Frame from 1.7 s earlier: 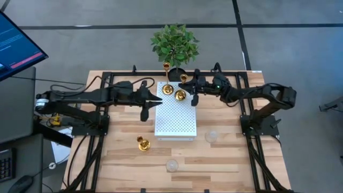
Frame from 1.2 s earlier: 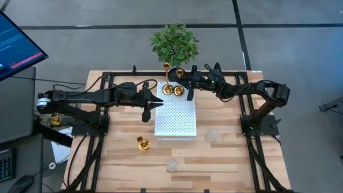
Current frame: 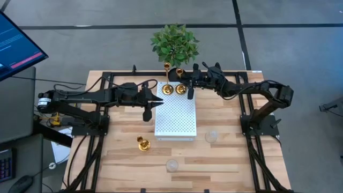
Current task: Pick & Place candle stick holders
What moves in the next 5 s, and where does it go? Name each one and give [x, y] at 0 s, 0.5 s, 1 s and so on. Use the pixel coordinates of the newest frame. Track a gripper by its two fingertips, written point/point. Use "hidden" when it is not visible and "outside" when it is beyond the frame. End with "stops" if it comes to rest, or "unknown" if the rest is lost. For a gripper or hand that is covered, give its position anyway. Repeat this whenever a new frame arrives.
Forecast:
robot's right gripper: [176, 79]/[176, 79] [176, 79]/[176, 79] [176, 80]/[176, 79] [177, 84]/[178, 78] [186, 90]/[187, 83] [184, 91]/[184, 91] [182, 90]/[182, 90] [183, 91]/[183, 91] [182, 90]/[182, 90] [184, 90]/[184, 90] [181, 90]/[181, 90]

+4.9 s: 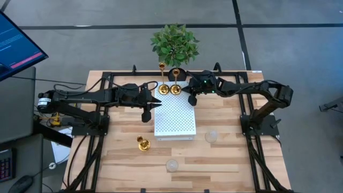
robot's left gripper: [161, 102]/[161, 104] [161, 102]/[161, 104] [161, 102]/[161, 104] [161, 102]/[161, 104] [160, 103]/[160, 105] [153, 97]/[153, 97] [153, 97]/[153, 97] [154, 100]/[154, 100] stops
robot's right gripper: [181, 90]/[181, 90] [181, 90]/[181, 90] [181, 90]/[181, 90] [180, 90]/[180, 90] [183, 90]/[183, 90] [194, 97]/[194, 97] [193, 104]/[193, 104] [193, 106]/[193, 106] [197, 101]/[197, 101] [196, 108]/[196, 108] [195, 111]/[195, 111]

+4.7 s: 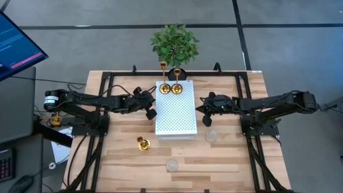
robot's left gripper: [155, 100]/[155, 100] [155, 100]/[155, 100] [155, 102]/[155, 102] [157, 107]/[157, 107] [156, 109]/[156, 109] [148, 102]/[148, 102] [137, 111]/[137, 111] [136, 136]/[136, 136] [137, 138]/[137, 139] [140, 140]/[139, 143] [143, 142]/[142, 146]
robot's right gripper: [195, 109]/[195, 109] [194, 112]/[194, 112] [195, 110]/[195, 110] [196, 108]/[196, 108] [197, 106]/[197, 106] [201, 102]/[201, 102] [214, 95]/[214, 95] [220, 91]/[220, 91] stops

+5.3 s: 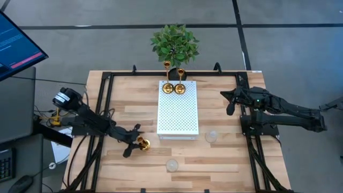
short gold candlestick holder: [143, 144] [142, 142] [141, 139] [140, 136] [151, 120] [166, 109] [173, 108] stops
robot's left gripper: [146, 145]/[145, 148] [146, 147]/[146, 147] [146, 143]/[146, 143] [145, 139]/[145, 139] [155, 120]/[155, 121] [174, 109]/[174, 110] stops
robot's right gripper: [220, 93]/[220, 93] [220, 93]/[220, 93] [220, 94]/[220, 94] [220, 94]/[220, 94] [218, 96]/[218, 96] [209, 99]/[209, 99] [187, 103]/[187, 100] [173, 106]/[172, 99] [171, 108]/[171, 103] [174, 111]/[173, 106] [170, 111]/[170, 104]

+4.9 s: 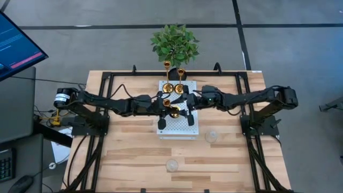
short gold candlestick holder: [171, 109] [171, 109] [173, 109] [174, 109] [176, 107] [191, 95] [194, 86] [192, 83] stops
robot's left gripper: [177, 109]/[177, 110] [177, 109]/[177, 109] [178, 110]/[178, 110] [179, 109]/[179, 110] [178, 108]/[178, 109] [169, 106]/[169, 107] [164, 107]/[164, 108] stops
robot's right gripper: [171, 112]/[170, 104] [170, 110]/[170, 105] [170, 109]/[170, 105] [170, 107]/[170, 107] [171, 106]/[171, 106] [189, 92]/[189, 92] [193, 81]/[193, 81] [191, 78]/[191, 78] [190, 80]/[191, 78] [191, 84]/[194, 77] [199, 87]/[201, 82]

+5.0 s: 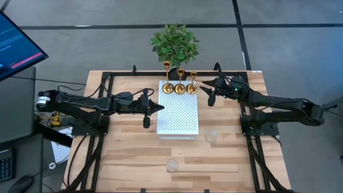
robot's right gripper: [199, 87]/[201, 82] [201, 86]/[202, 86] [198, 87]/[198, 87] [197, 88]/[197, 88] [197, 88]/[197, 88] [196, 88]/[196, 88] [198, 86]/[198, 86] [205, 94]/[205, 94] [213, 111]/[213, 111] [216, 125]/[216, 125] [214, 136]/[214, 135]

